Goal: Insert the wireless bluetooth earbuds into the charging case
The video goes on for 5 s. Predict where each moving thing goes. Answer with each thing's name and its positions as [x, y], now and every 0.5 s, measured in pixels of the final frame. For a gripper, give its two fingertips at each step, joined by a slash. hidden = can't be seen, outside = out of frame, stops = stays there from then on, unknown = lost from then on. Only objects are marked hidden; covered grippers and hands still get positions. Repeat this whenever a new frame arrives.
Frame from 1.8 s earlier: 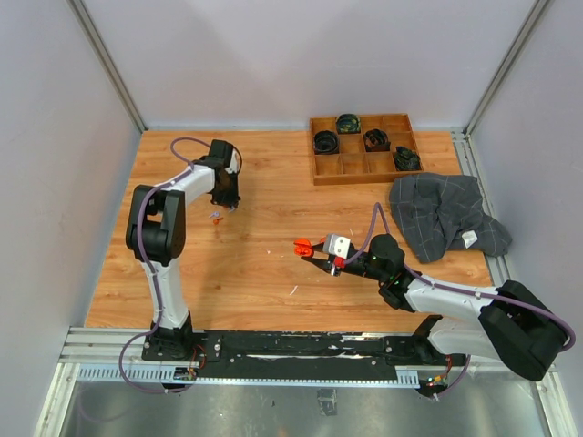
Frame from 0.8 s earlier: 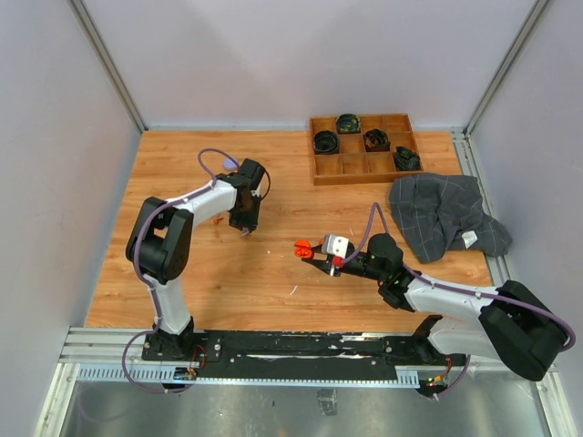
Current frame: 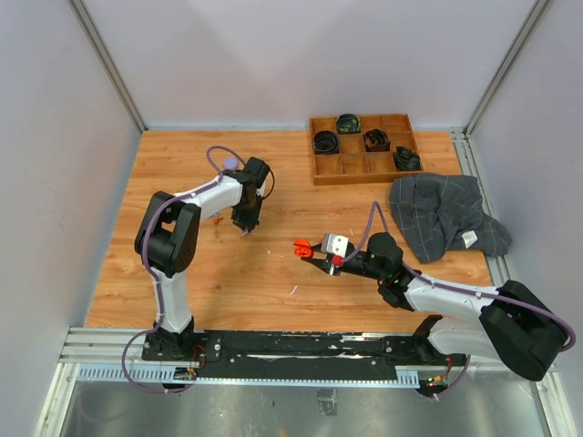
orange earbud: hidden hidden hidden hidden hidden [225, 203] [224, 204] [235, 219] [255, 246] [264, 259] [261, 255]
robot's left gripper: [245, 229]/[249, 230] [248, 222]/[252, 223] [253, 215]/[257, 215] [246, 222]/[252, 222] [231, 212]/[243, 211] [220, 199]/[230, 198] [222, 203]/[227, 203] [238, 206]/[242, 206] [268, 243]/[272, 245] [257, 257]/[267, 261] [245, 248]/[258, 252]
robot's right gripper: [301, 257]/[303, 250] [300, 256]/[301, 249] [299, 253]/[301, 246] [300, 251]/[302, 243] [300, 250]/[303, 243] [301, 251]/[303, 243] [301, 251]/[303, 243] [302, 250]/[304, 242] [306, 247]/[308, 240] stops

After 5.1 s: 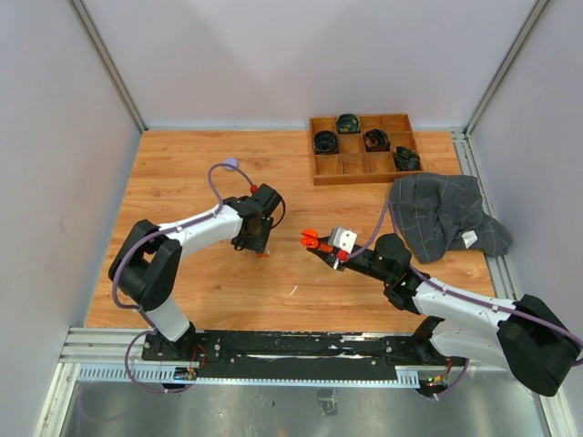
orange earbud: [261, 255] hidden hidden hidden hidden hidden hidden [259, 253] [268, 242] [279, 231] hidden
robot's left gripper: [243, 246]/[257, 249] [243, 241]/[266, 244] [245, 246]/[268, 249] [238, 252]/[261, 256] [253, 242]/[269, 251] [255, 246]/[262, 256] [258, 250]/[262, 256] [259, 250]/[261, 253] [268, 232]/[272, 234] [278, 217]/[282, 218] [294, 218]/[298, 219]

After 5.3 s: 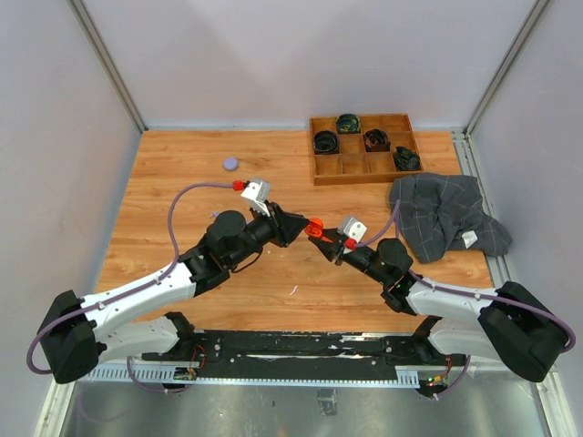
robot's left gripper: [304, 217]/[308, 218] [307, 222]/[311, 223] [305, 221]/[309, 222] [307, 224]/[311, 224] [303, 228]/[316, 230] [284, 227]/[307, 228] [226, 219]/[250, 213] [204, 225]/[220, 214] [209, 221]/[218, 213] [210, 222]/[217, 217] [213, 226]/[217, 224]

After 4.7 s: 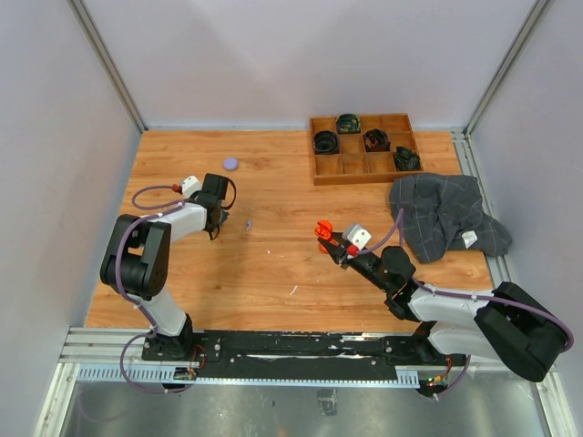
robot's left gripper: [211, 222]/[215, 219] [221, 232]/[224, 230] [258, 251]/[262, 251] [265, 253]/[270, 255] [263, 250]/[274, 253] [261, 254]/[271, 256] [263, 256]/[270, 257] [265, 257]/[269, 258] [269, 244]/[274, 245] [285, 222]/[289, 223] [305, 219]/[309, 221]

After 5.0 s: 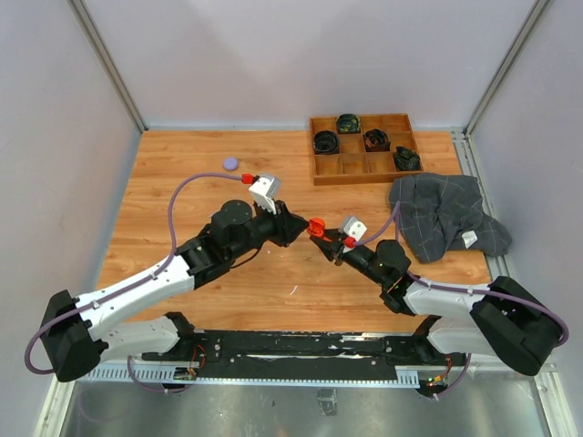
orange charging case: [316, 228] [317, 229] [317, 228] [315, 228] [308, 232] [306, 235] [307, 240] [309, 248] [322, 271] [333, 270] [335, 269]
orange earbud: [315, 229] hidden hidden hidden [304, 236] hidden hidden hidden hidden hidden hidden
robot's left gripper: [304, 219]/[308, 221] [316, 218]/[320, 221] [317, 224]/[321, 227] [309, 221]/[324, 231] [287, 213]/[306, 222] [298, 224]/[309, 234] [302, 229]/[307, 241] [261, 210]/[281, 216] [206, 198]/[239, 198] [195, 202]/[228, 199] [200, 199]/[231, 191]
robot's right gripper: [311, 236]/[315, 230] [310, 236]/[314, 230] [310, 235]/[314, 229] [309, 236]/[314, 230] [303, 240]/[307, 233] [297, 244]/[299, 237] [298, 245]/[300, 239] [306, 256]/[308, 252] [321, 280]/[325, 278] [331, 275]/[341, 274] [338, 263]/[361, 257]

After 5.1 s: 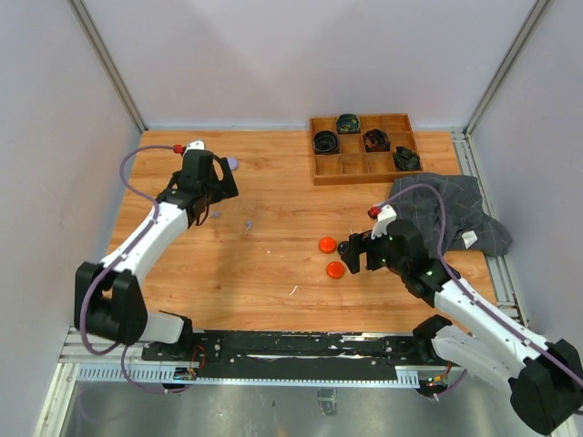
purple charging case: [230, 164] hidden [230, 164] [230, 166] [240, 183] hidden hidden hidden hidden [309, 224] [308, 224]
robot's left gripper: [201, 195]/[231, 186] [211, 173]/[237, 164] [217, 167]/[238, 159] [222, 168]/[235, 163] [233, 182]/[248, 182] [253, 186]/[267, 196] [278, 194]/[284, 212] [299, 208]/[299, 227] [309, 217]/[307, 236] [311, 219]/[308, 238] [305, 211]/[306, 239]
robot's right gripper: [343, 255]/[368, 246] [349, 249]/[378, 236] [349, 248]/[377, 235] [348, 250]/[376, 237] [335, 253]/[359, 236] [323, 248]/[344, 230] [315, 241]/[331, 220] [307, 234]/[319, 216] [304, 233]/[310, 222] [304, 232]/[306, 228] [305, 232]/[307, 228]

